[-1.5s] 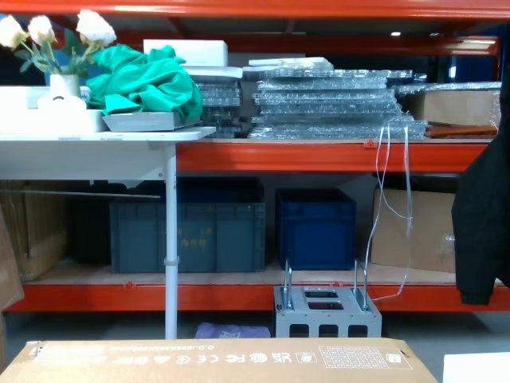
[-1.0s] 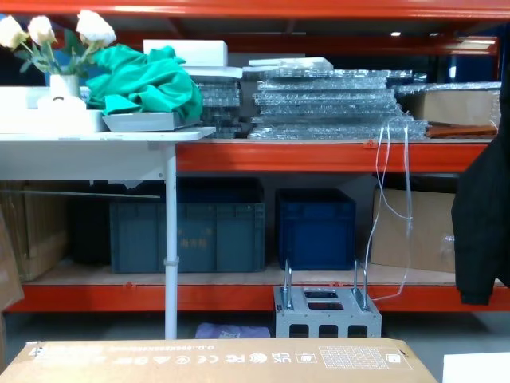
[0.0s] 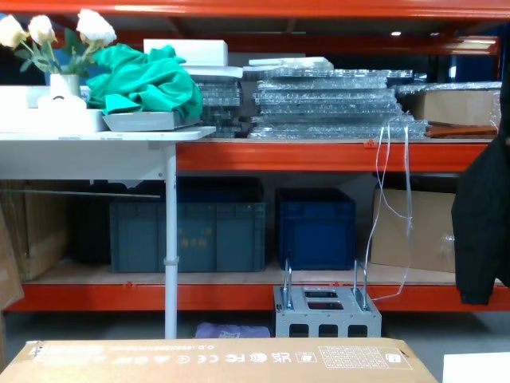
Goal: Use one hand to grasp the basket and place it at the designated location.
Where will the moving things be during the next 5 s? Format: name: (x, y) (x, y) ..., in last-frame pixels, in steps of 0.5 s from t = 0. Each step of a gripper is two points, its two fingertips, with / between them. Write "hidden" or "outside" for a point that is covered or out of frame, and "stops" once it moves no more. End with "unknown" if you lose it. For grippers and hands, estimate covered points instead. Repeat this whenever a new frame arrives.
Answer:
clear plastic basket with red handle: hidden hidden (490, 246) (472, 257) (454, 275) (431, 289) (400, 309) (367, 331) (327, 341) (312, 356) (301, 363)
black robot gripper: outside outside outside outside outside outside outside outside (470, 367)/(490, 381) (448, 380)/(471, 381) (433, 381)/(457, 381)

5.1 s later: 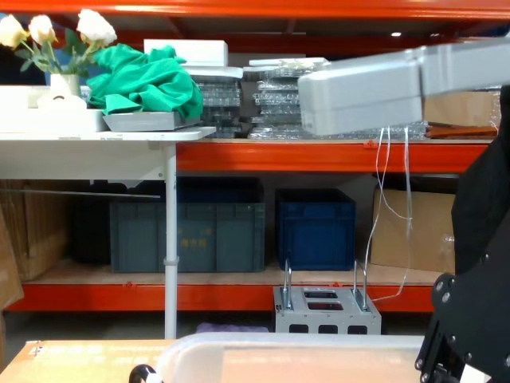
clear plastic basket with red handle: (299, 364) (307, 373) hidden hidden (324, 378) (326, 378) (359, 377) (367, 377) stops
black robot gripper: (430, 381)/(454, 381) (430, 381)/(454, 381) (423, 381)/(449, 381) (408, 381)/(455, 381) (389, 381)/(471, 381) (387, 381)/(474, 381) (404, 367)/(490, 381) (426, 299)/(489, 356) (437, 259)/(491, 317) (430, 283)/(482, 348) (419, 353)/(490, 381)

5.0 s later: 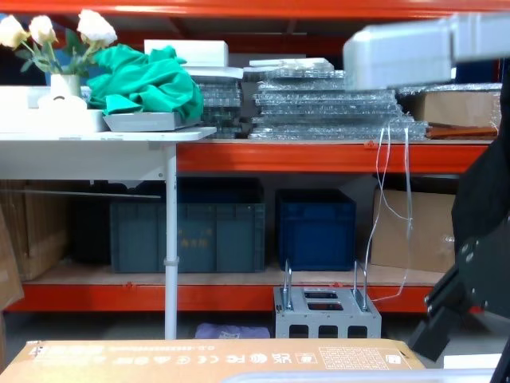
clear plastic basket with red handle: (367, 377) (367, 377) (367, 377) (364, 379) (359, 381) (357, 373) (355, 355) (371, 327) (430, 287) (462, 253) (492, 225)
black robot gripper: (419, 353)/(490, 381) (416, 374)/(487, 381) (419, 381)/(484, 381) (436, 381)/(482, 381) (458, 381)/(482, 381) (459, 381)/(482, 381) (462, 379)/(482, 381) (480, 329)/(500, 342) outside outside outside

